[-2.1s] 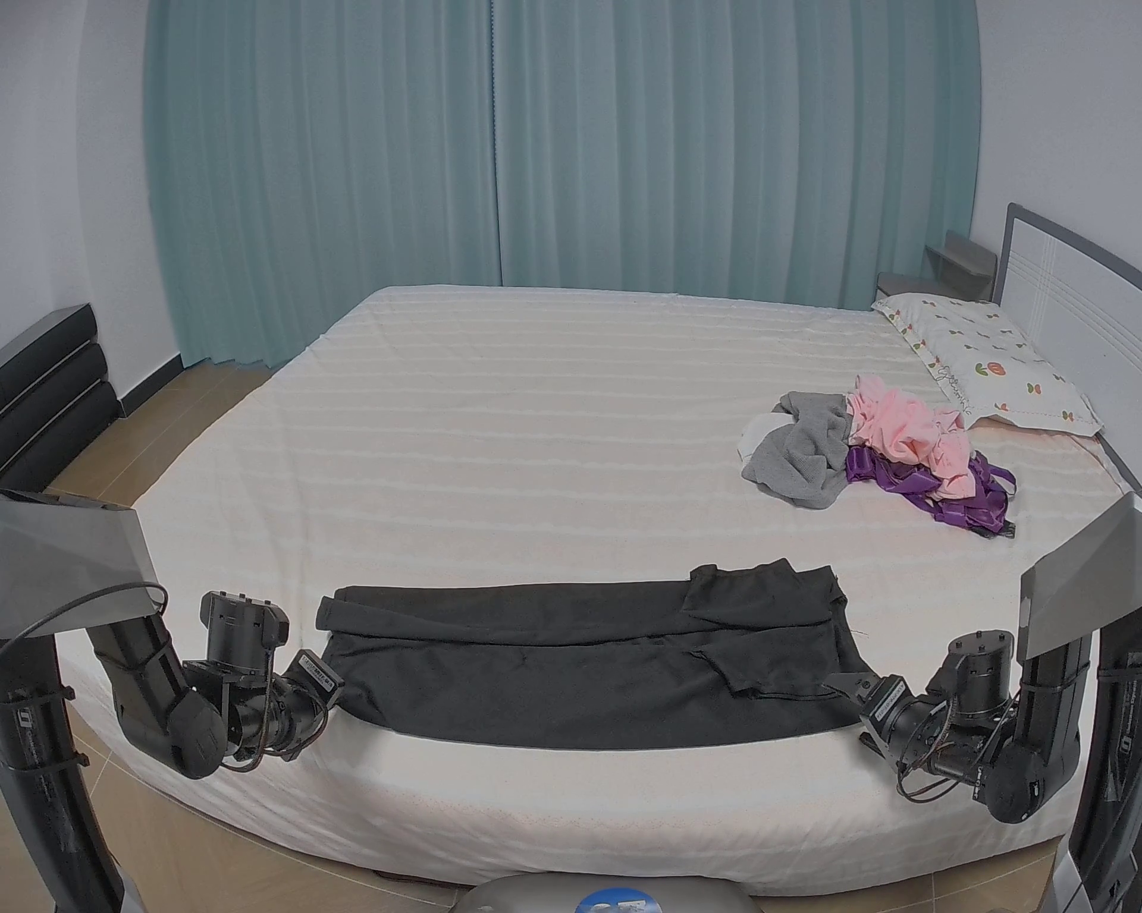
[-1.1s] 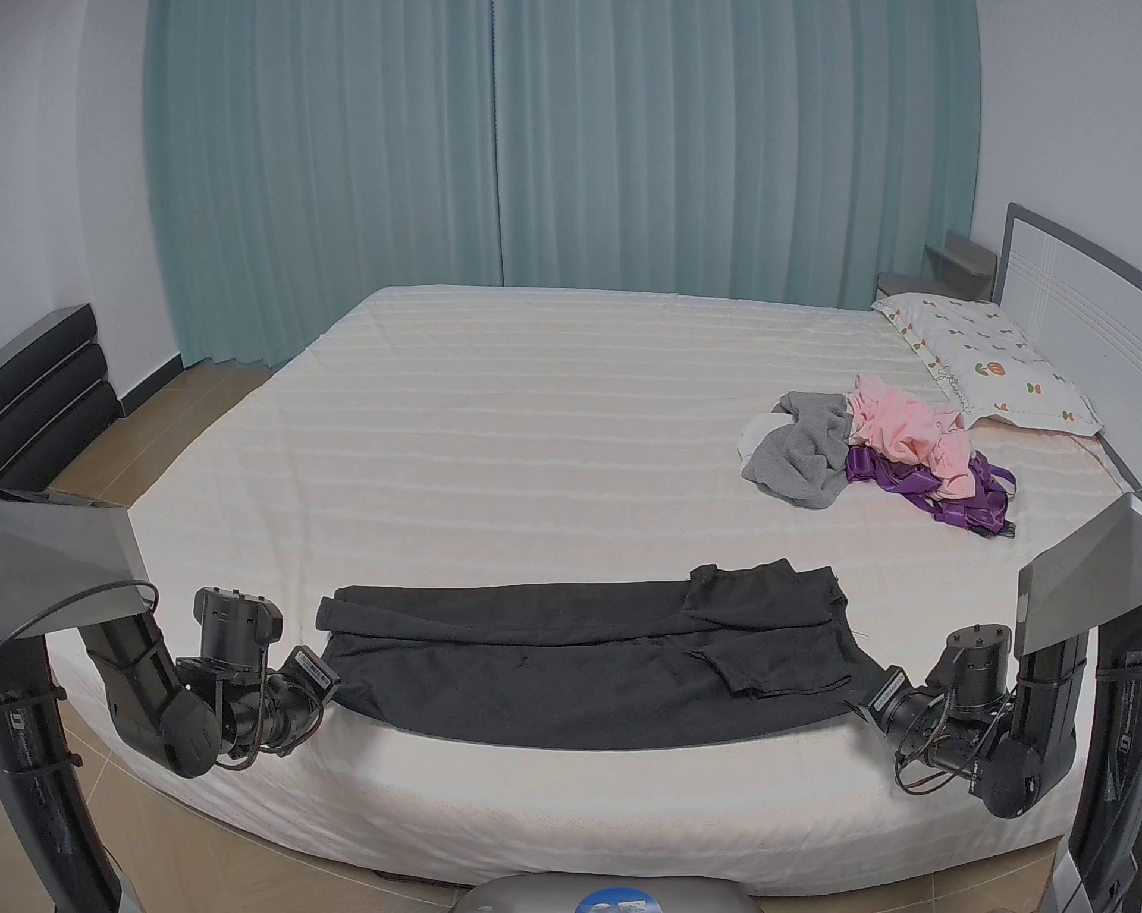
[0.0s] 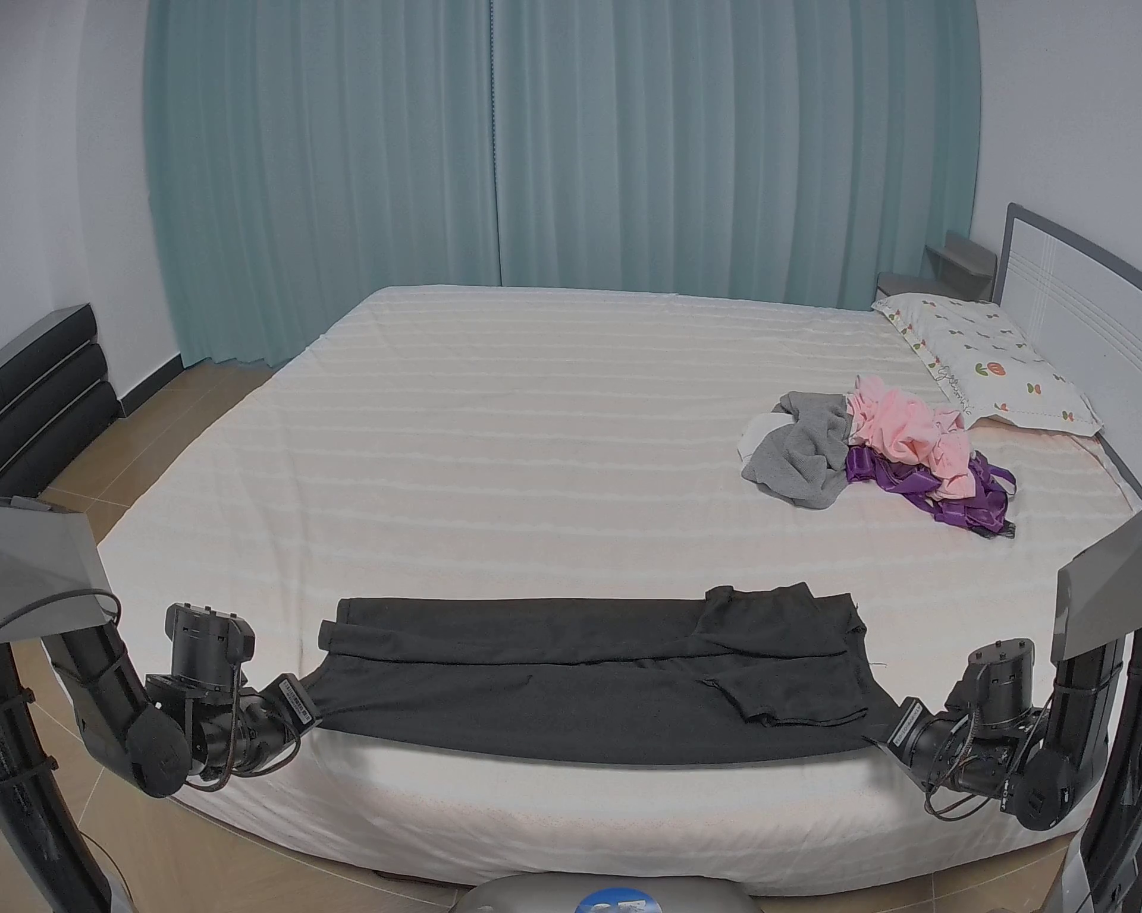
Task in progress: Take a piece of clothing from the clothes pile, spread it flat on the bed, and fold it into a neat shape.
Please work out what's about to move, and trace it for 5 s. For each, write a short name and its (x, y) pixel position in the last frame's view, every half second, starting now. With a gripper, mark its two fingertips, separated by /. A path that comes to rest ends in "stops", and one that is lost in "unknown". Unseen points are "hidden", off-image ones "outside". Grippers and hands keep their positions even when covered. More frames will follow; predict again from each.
black garment: (601, 676) (601, 688) (601, 688) (603, 711) (605, 729) stops
robot's left gripper: (307, 716)/(310, 713) (302, 744)/(330, 725) (275, 709)/(333, 660) (279, 691)/(330, 634) (302, 695)/(353, 641) (321, 676)/(331, 666) (316, 658)/(319, 655) (313, 652)/(316, 649) (308, 643)/(311, 640) stops
robot's right gripper: (869, 733)/(871, 736) (860, 731)/(880, 749) (890, 653)/(929, 701) (888, 651)/(925, 698) (876, 667)/(913, 713) (867, 670)/(905, 714) (821, 652)/(869, 695) (832, 664)/(842, 672) (841, 671)/(844, 674) (817, 640)/(868, 683) (845, 663)/(847, 666)

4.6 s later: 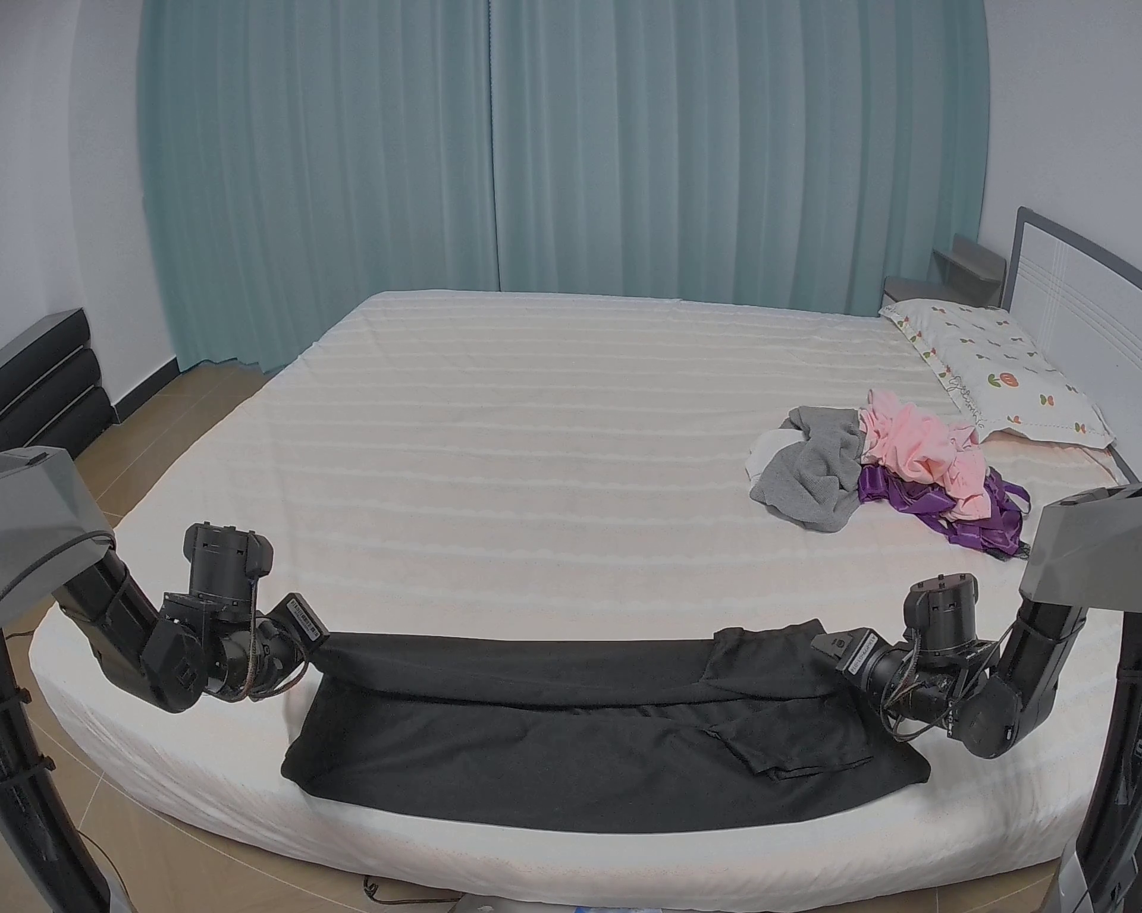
black garment: (605, 729) (604, 727) (600, 695) (599, 697) (600, 715) (600, 720) stops
robot's left gripper: (308, 642)/(311, 639) (303, 640)/(306, 637) (304, 550)/(307, 547) (311, 576)/(314, 573) (312, 629)/(315, 627) (308, 650)/(312, 648) (300, 656)/(304, 655) (279, 656)/(328, 630) (305, 627)/(361, 589) (315, 602)/(318, 599) (301, 634)/(348, 586)
robot's right gripper: (818, 643)/(865, 683) (845, 662)/(849, 664) (848, 579)/(851, 582) (854, 587)/(857, 590) (858, 643)/(860, 646) (853, 677)/(856, 679) (855, 682)/(858, 684) (832, 654)/(879, 691) (848, 631)/(887, 679) (853, 635)/(891, 685) (856, 644)/(893, 693)

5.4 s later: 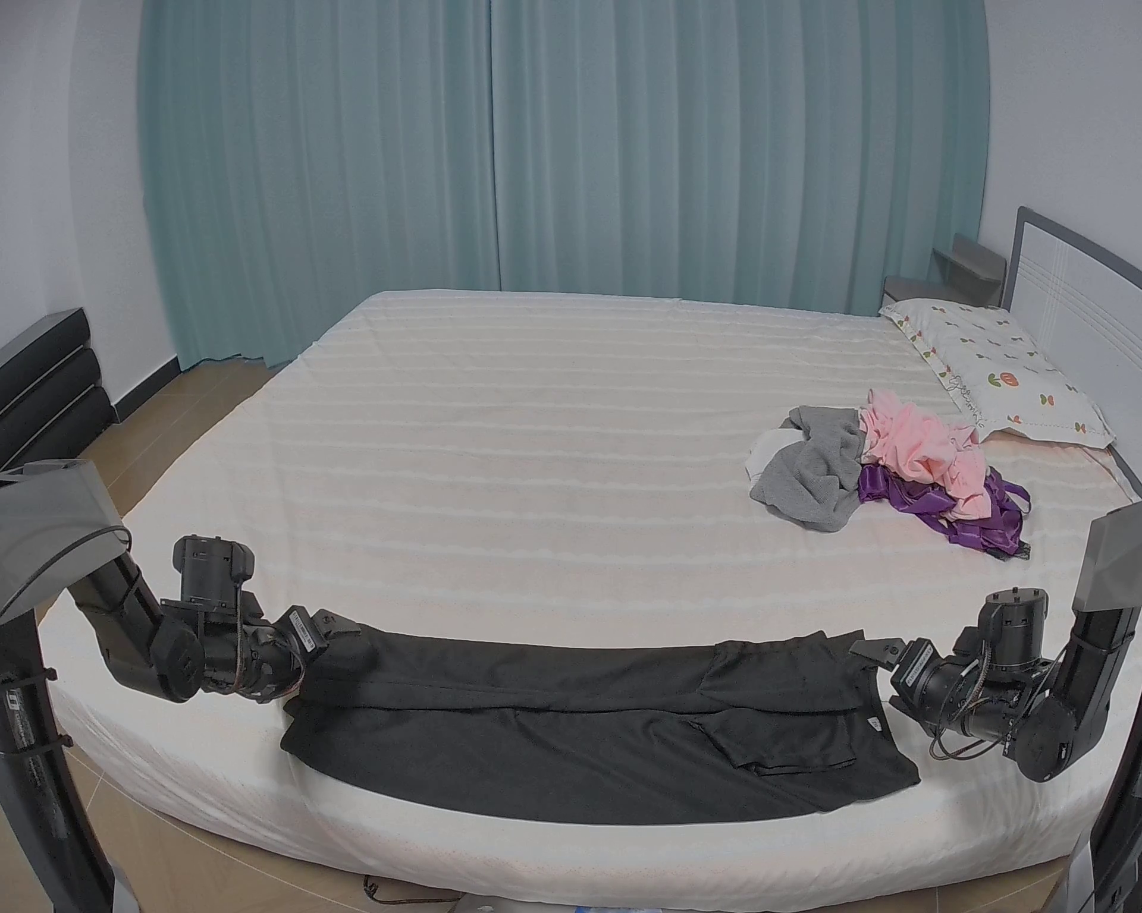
black garment: (600, 726) (600, 726) (600, 726) (597, 708) (594, 693) stops
robot's left gripper: (305, 675)/(357, 629) (279, 679)/(327, 627) (276, 703)/(323, 649) (278, 711)/(326, 657) (281, 714)/(330, 661) (302, 703)/(307, 698) (291, 714)/(308, 699) (271, 678)/(325, 628) (300, 646)/(368, 625) (309, 649)/(376, 631) (314, 661)/(380, 646)

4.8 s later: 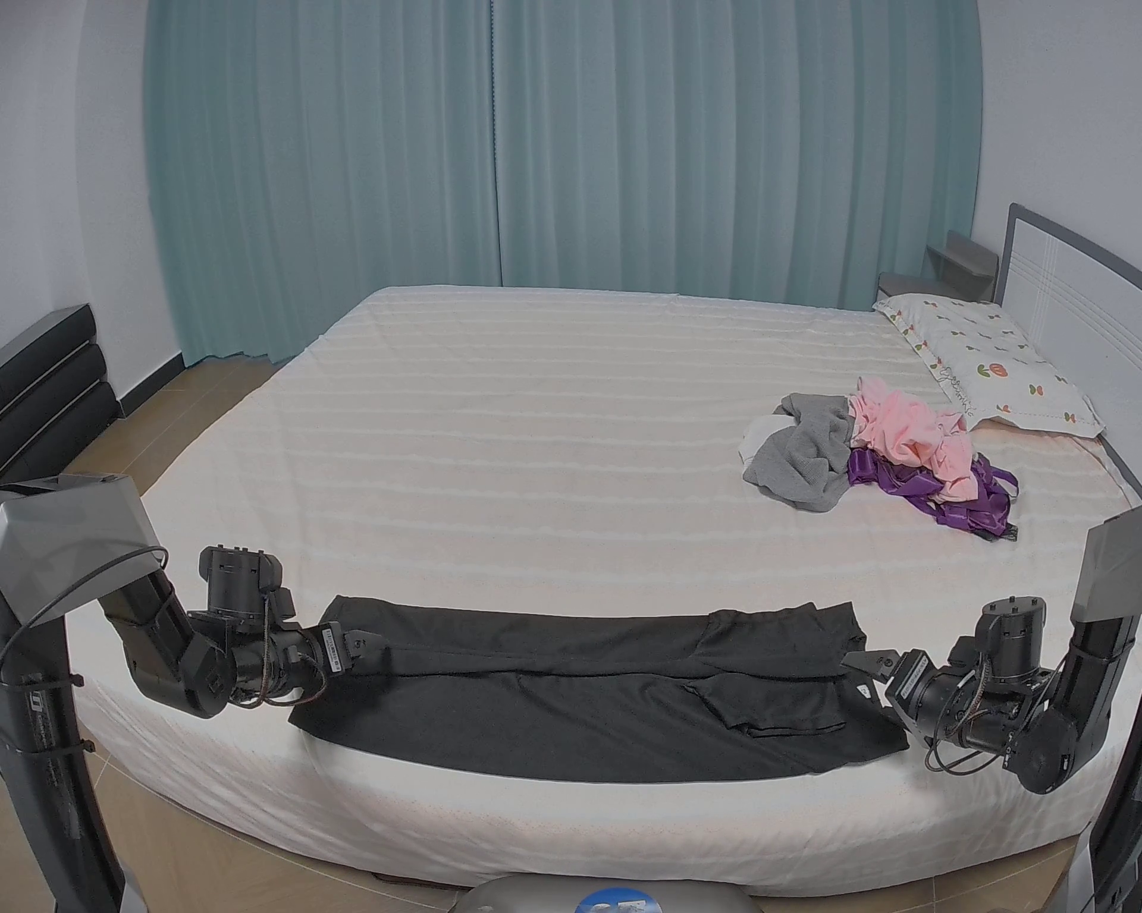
black garment: (594, 692) (594, 692) (594, 692) (595, 689) (595, 686) (596, 683) (586, 673) (557, 671) (525, 676) (482, 679) (449, 684)
robot's left gripper: (313, 657)/(379, 640) (313, 653)/(379, 641) (317, 659)/(383, 649) (345, 658)/(359, 656) (346, 646)/(351, 645) (347, 638)/(351, 637) (359, 618)/(363, 617) (357, 603)/(361, 601) (382, 594)/(387, 592) (470, 595)/(475, 594) (511, 630)/(550, 623)

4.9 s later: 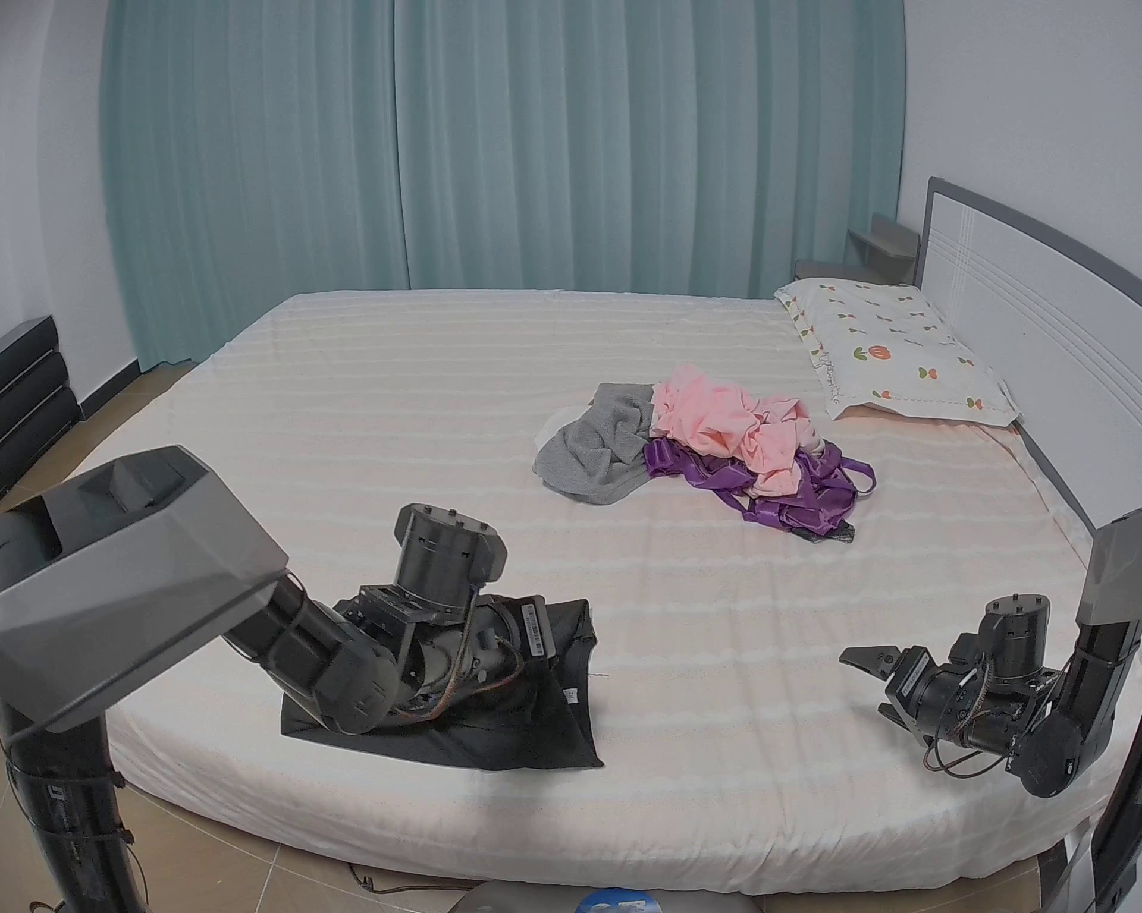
black garment: (450, 683) (446, 690) (470, 689) (494, 689) (506, 695) (508, 679) (514, 673) (574, 672) (625, 676) (637, 681) (637, 680)
robot's left gripper: (519, 620)/(533, 617) (489, 644)/(575, 620) (394, 671)/(465, 626) (354, 693)/(414, 642) (355, 703)/(413, 652) (358, 703)/(415, 651) (354, 693)/(405, 634) (354, 695)/(404, 635) (359, 700)/(409, 642) (372, 699)/(420, 641) (375, 705)/(422, 649)
robot's right gripper: (844, 657)/(881, 708) (843, 659)/(880, 709) (842, 661)/(879, 711) (841, 664)/(879, 713) (841, 664)/(879, 714) (841, 662)/(879, 712) (835, 662)/(874, 711) (797, 665)/(840, 709) (710, 663)/(763, 700) (632, 670)/(697, 704) (677, 593)/(739, 632)

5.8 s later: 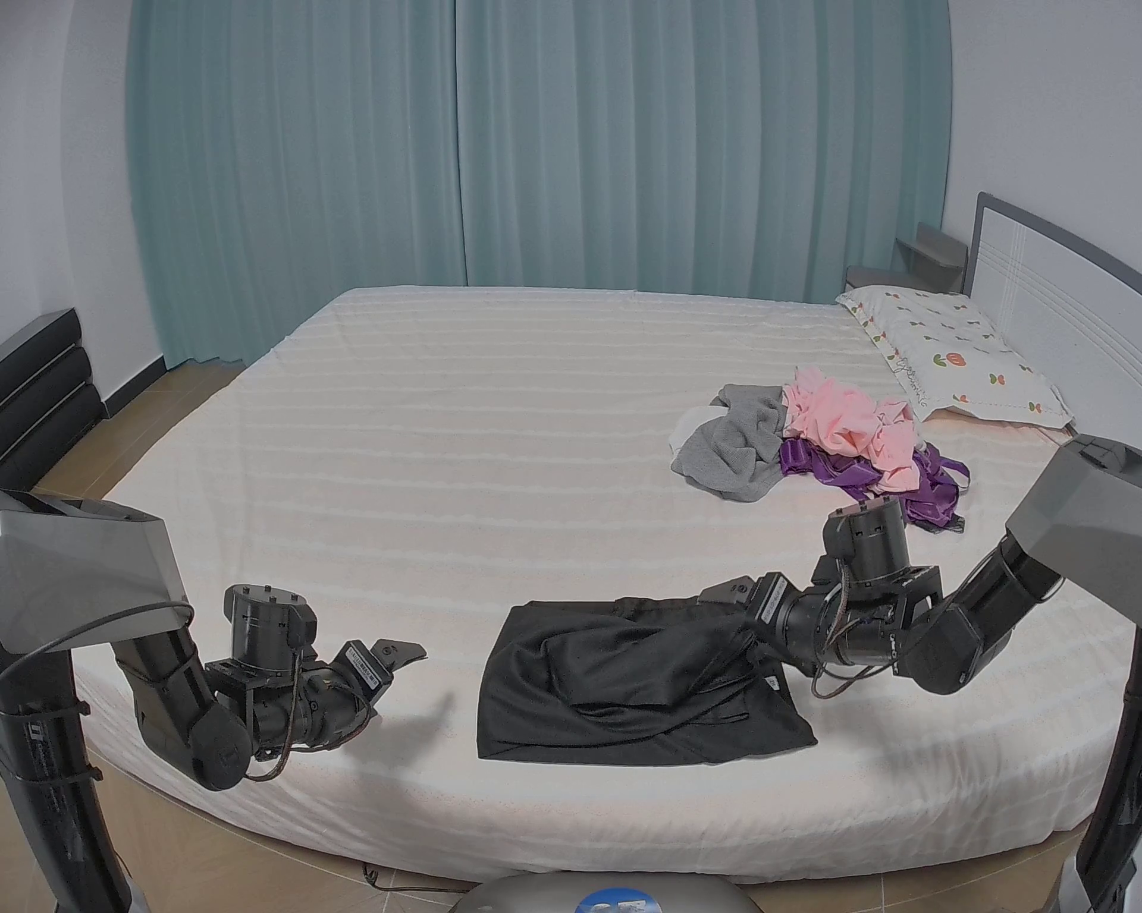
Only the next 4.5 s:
robot's left gripper: (373, 707)/(421, 650) (373, 707)/(420, 651) (372, 707)/(420, 651) (372, 707)/(420, 651) (385, 668)/(434, 613) (476, 601)/(534, 551) (507, 609)/(568, 568) (520, 597)/(524, 595) (499, 595)/(503, 593) (493, 599)/(499, 595)
robot's right gripper: (705, 600)/(761, 649) (676, 655)/(718, 683) (718, 667)/(721, 669) (752, 679)/(759, 682) (750, 630)/(811, 668) (747, 609)/(799, 659) (744, 612)/(795, 662) (763, 625)/(779, 640) (778, 585)/(781, 588) (753, 569)/(757, 574)

